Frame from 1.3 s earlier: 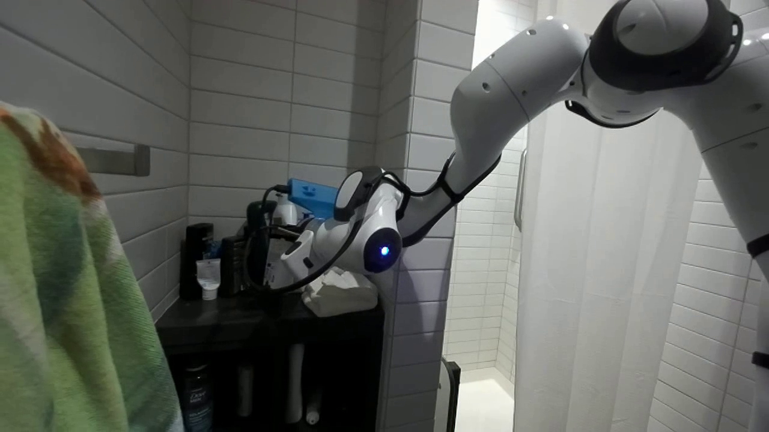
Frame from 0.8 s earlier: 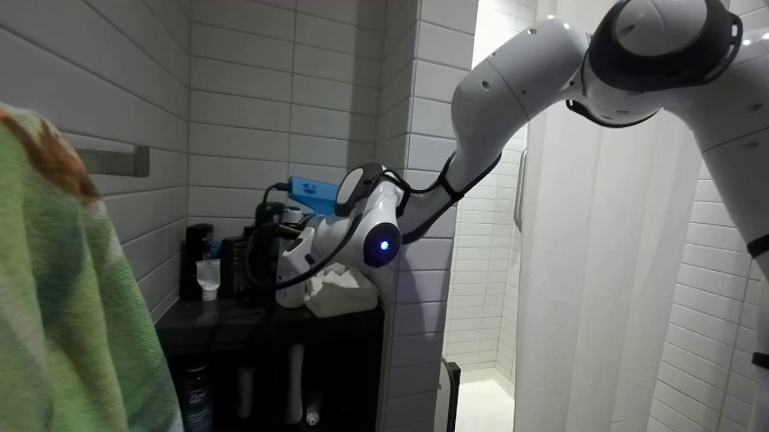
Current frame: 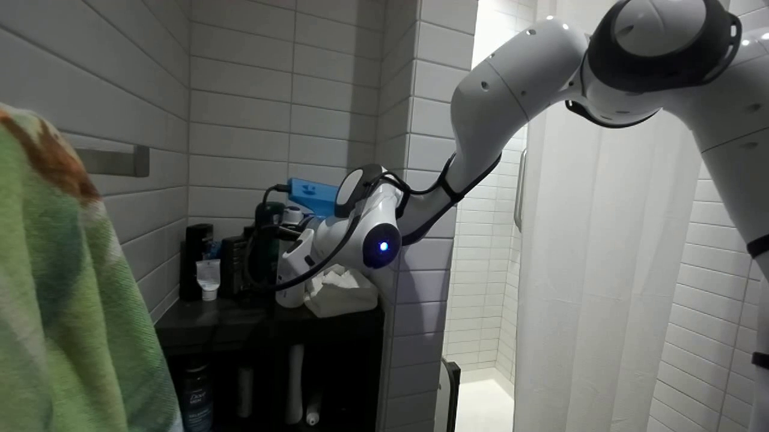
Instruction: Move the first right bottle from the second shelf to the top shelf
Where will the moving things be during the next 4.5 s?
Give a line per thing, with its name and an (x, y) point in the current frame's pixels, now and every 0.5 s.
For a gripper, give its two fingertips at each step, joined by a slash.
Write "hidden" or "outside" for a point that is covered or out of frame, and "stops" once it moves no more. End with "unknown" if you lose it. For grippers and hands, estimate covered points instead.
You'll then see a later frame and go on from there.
gripper: (269, 228)/(305, 232) (269, 228)/(305, 232) (268, 231)/(304, 234) (271, 233)/(307, 234) (284, 245)/(320, 245) (286, 253)/(324, 254) (309, 262)/(347, 261) (346, 279)/(381, 277) (391, 309)/(424, 302) (454, 317)/(483, 307)

